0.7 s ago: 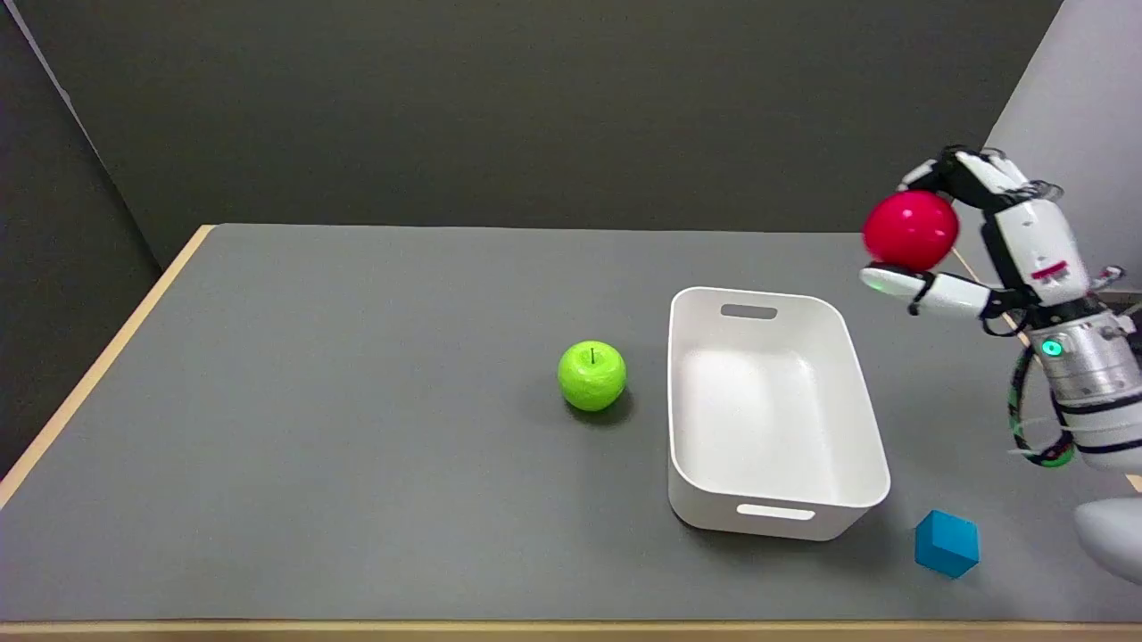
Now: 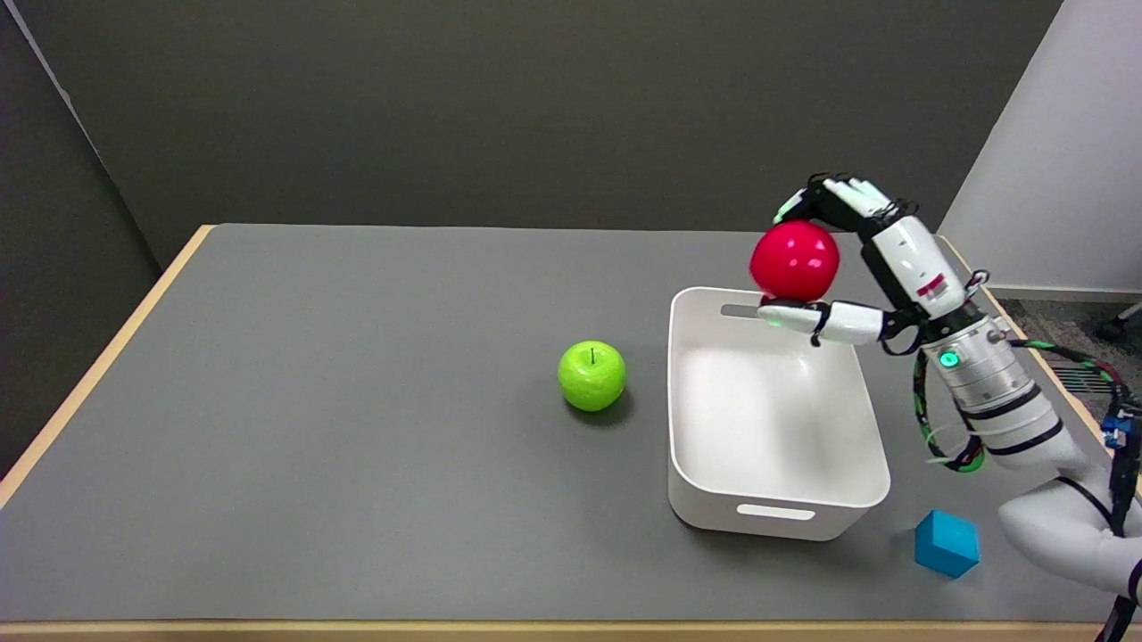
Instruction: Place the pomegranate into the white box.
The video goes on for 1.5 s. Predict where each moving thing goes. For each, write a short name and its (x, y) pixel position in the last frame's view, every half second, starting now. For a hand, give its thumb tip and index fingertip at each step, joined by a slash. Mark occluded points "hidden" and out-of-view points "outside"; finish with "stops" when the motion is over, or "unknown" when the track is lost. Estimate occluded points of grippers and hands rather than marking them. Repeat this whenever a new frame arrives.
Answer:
red pomegranate: (794, 262) (773, 301) (790, 373) (808, 439)
white robot hand: (760, 312)/(776, 219) (742, 346)/(757, 259) (777, 343)/(773, 258) (809, 325)/(798, 236)

